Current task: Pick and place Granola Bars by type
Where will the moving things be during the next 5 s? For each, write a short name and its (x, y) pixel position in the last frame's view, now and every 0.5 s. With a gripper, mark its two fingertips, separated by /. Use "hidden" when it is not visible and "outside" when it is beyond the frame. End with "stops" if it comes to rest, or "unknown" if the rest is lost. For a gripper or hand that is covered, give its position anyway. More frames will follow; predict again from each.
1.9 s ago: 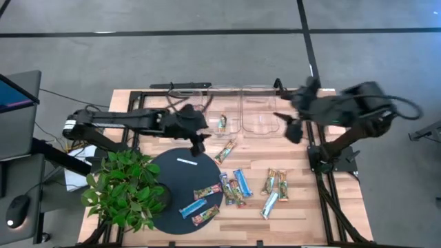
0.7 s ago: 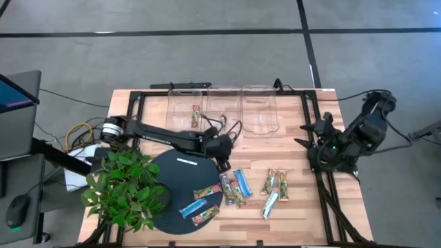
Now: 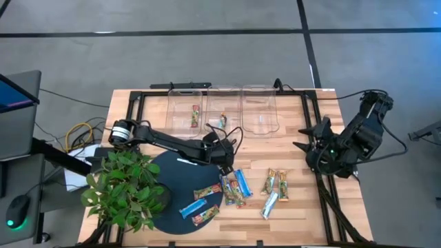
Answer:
orange and green granola bar: hidden hidden hidden hidden (226, 156) (226, 160) (225, 162) (223, 164) stops
robot's left gripper: (225, 149)/(228, 155) (223, 150)/(227, 156) (221, 154)/(226, 159) (220, 155)/(225, 160) (221, 165)/(224, 171) (221, 166)/(223, 173) (225, 160)/(228, 166) (226, 155)/(229, 162) (226, 156)/(229, 165) stops

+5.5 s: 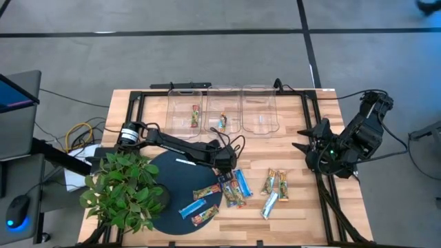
orange and green granola bar: (222, 165) (222, 165) (222, 165) (222, 165) (226, 165) (233, 165) (234, 165) hidden hidden hidden hidden
robot's left gripper: (225, 158)/(229, 166) (224, 159)/(229, 168) (223, 159)/(227, 167) (222, 159)/(226, 167) (225, 161)/(228, 169) (226, 161)/(228, 168) (227, 162)/(229, 167) (233, 160)/(234, 164) (245, 152)/(246, 157) (237, 123)/(241, 127) (223, 106)/(227, 108)

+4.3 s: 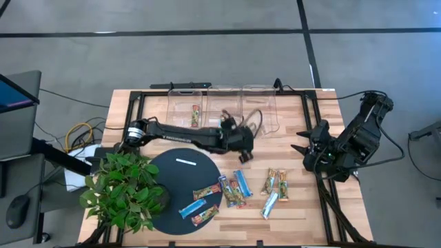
robot's left gripper: (245, 134)/(247, 139) (226, 111)/(230, 113) (222, 104)/(227, 106) (223, 108)/(228, 109) (222, 111)/(227, 112) (222, 118)/(226, 119) (222, 117)/(227, 119) (221, 117)/(228, 120) (232, 107)/(237, 115) (232, 117)/(232, 127) (217, 98)/(217, 109)
robot's right gripper: (291, 145)/(296, 134) (291, 145)/(296, 134) (291, 145)/(296, 134) (291, 145)/(296, 134) (291, 146)/(295, 135) (290, 147)/(295, 136) (290, 147)/(295, 136) (290, 147)/(295, 136) (287, 160)/(293, 151) (283, 174)/(293, 169) (276, 180)/(286, 178)

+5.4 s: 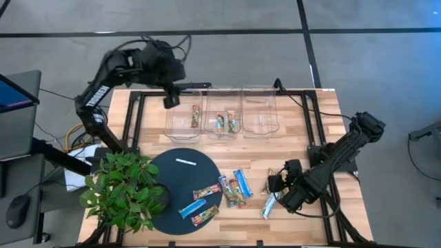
orange and green granola bar: (283, 185) (283, 185) (283, 185) hidden hidden (283, 185) (282, 185) (281, 183) (279, 170) (266, 149) (244, 127)
robot's left gripper: (183, 78)/(185, 89) (192, 89)/(190, 100) (182, 93)/(181, 103) (175, 101)/(177, 110) (176, 104)/(179, 113) (179, 105)/(182, 114) stops
robot's right gripper: (277, 181)/(288, 180) (276, 182)/(287, 181) (277, 180)/(288, 179) (271, 184)/(281, 185) (274, 182)/(285, 183) (278, 189)/(289, 188) (281, 188)/(286, 187) (281, 184)/(285, 183) (278, 174)/(282, 174) (263, 154)/(266, 153) (240, 130)/(242, 129)

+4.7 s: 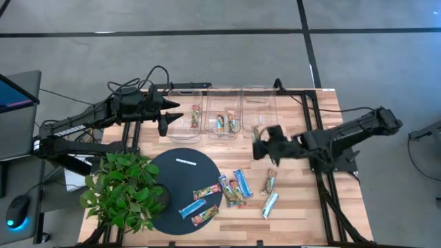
orange and green granola bar: (258, 140) (236, 119) (232, 120) (228, 120) (225, 121) stops
robot's left gripper: (180, 105)/(183, 113) (180, 105)/(184, 113) (180, 105)/(184, 113) (180, 104)/(184, 112) (180, 103)/(184, 112) (180, 104)/(184, 112) (181, 106)/(184, 114) (200, 131)/(200, 141) (209, 167)/(205, 176) (210, 182)/(206, 190) (209, 166)/(208, 175)
robot's right gripper: (253, 144)/(256, 143) (232, 125)/(235, 125) (222, 117)/(225, 117) (222, 120)/(225, 120) (221, 120)/(226, 120) (218, 112)/(225, 110) (238, 130)/(246, 124) (258, 149)/(266, 143) (263, 157)/(271, 151) (266, 155)/(274, 149) (250, 177)/(253, 166)

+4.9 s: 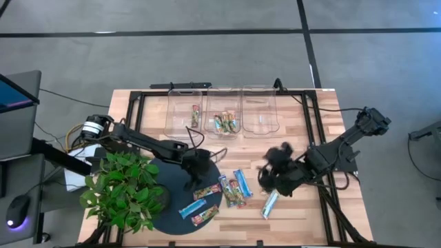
red and green granola bar: (207, 192) (207, 192) (207, 192) (207, 192) (207, 192) (208, 191) (209, 184) (212, 165) (211, 163) (214, 164) (217, 165)
robot's left gripper: (211, 175)/(207, 183) (208, 160)/(208, 168) (208, 158)/(208, 166) (209, 157)/(209, 165) (211, 156)/(211, 164) (211, 155)/(212, 163) (210, 155)/(211, 163) (210, 155)/(211, 163) (211, 156)/(210, 165) (213, 158)/(212, 167) (216, 158)/(215, 167)
robot's right gripper: (257, 167)/(262, 158) (228, 203)/(226, 195) (216, 198)/(215, 192) (213, 196)/(211, 185) (215, 196)/(213, 185) (214, 193)/(214, 187) (215, 186)/(215, 181) (225, 169)/(226, 164) (223, 171)/(224, 163) (223, 167)/(225, 155) (236, 159)/(241, 146)

